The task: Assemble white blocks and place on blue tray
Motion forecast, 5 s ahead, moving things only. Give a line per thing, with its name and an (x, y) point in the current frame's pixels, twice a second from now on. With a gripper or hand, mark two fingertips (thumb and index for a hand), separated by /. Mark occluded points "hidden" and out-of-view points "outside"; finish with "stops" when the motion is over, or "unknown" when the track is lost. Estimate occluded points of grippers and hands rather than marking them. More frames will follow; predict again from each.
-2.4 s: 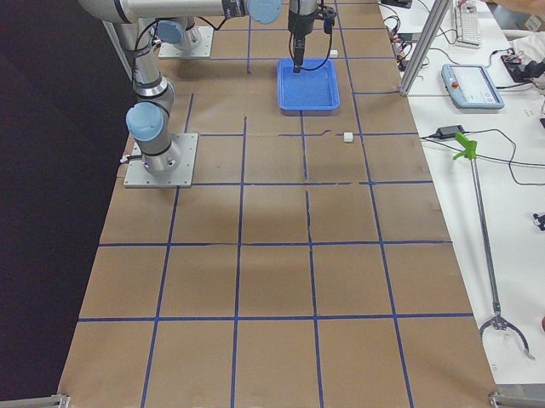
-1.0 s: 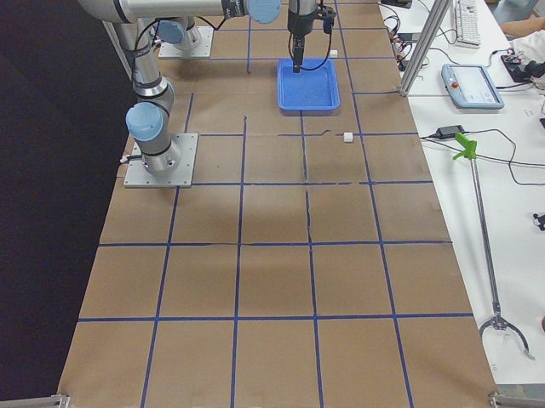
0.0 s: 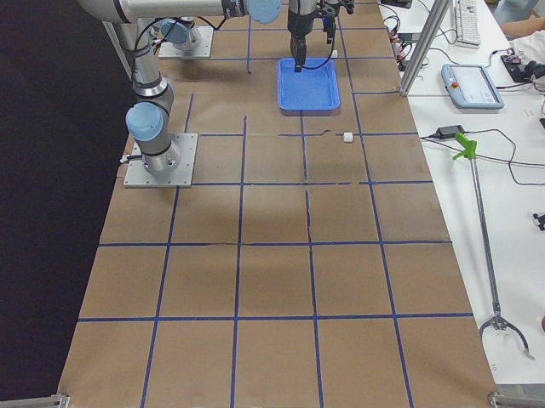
small white block: (334, 54) (334, 54) hidden hidden hidden (315, 62) (311, 67) (306, 75) (304, 79) stops
right gripper: (295, 61)/(298, 72) (294, 63)/(311, 75) (308, 78)/(334, 84) (326, 97)/(354, 97) (331, 110)/(357, 109) (335, 122)/(360, 122) (338, 130)/(360, 130) (339, 135)/(357, 135) (341, 136)/(354, 136) stops
left gripper: (329, 43)/(333, 37) (330, 52)/(336, 47) (330, 54)/(337, 51) (327, 55)/(335, 52) (320, 58)/(328, 55) (313, 61)/(321, 58) (306, 67)/(315, 65) (301, 74)/(310, 72) (300, 79)/(309, 76) (298, 81)/(309, 79) (296, 77)/(313, 74)

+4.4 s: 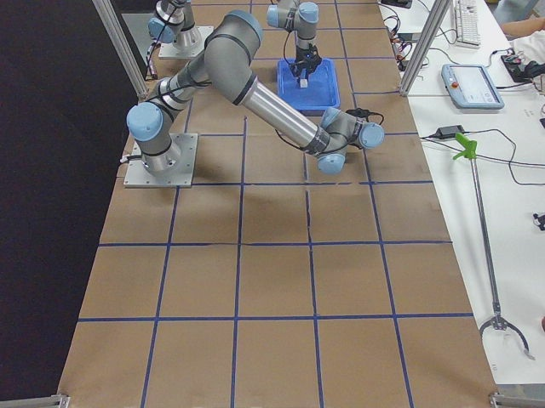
right gripper: (343, 137)/(353, 137) (343, 137)/(353, 137) (344, 134)/(353, 134) (344, 129)/(353, 129) (330, 113)/(339, 113) (315, 95)/(324, 97) (301, 78)/(309, 81) (299, 80)/(308, 82) stops
left gripper: (299, 82)/(307, 80) (296, 78)/(312, 75) (288, 57)/(307, 54) (277, 28)/(297, 25) outside outside outside outside outside outside outside
human hand: outside outside outside outside outside outside outside outside (508, 25)/(502, 20) (500, 22)/(493, 16) (490, 18)/(483, 10)

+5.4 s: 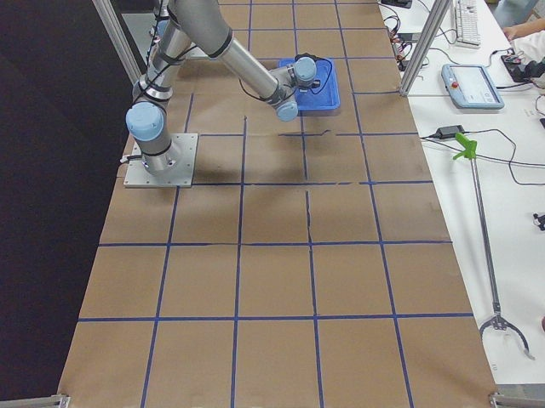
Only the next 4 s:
right gripper: (299, 82)/(307, 85) (299, 82)/(307, 85) (299, 82)/(307, 85) (299, 82)/(308, 85) (298, 82)/(309, 85) (298, 82)/(309, 86) (296, 80)/(313, 86) (295, 76)/(320, 87) (303, 78)/(324, 91)

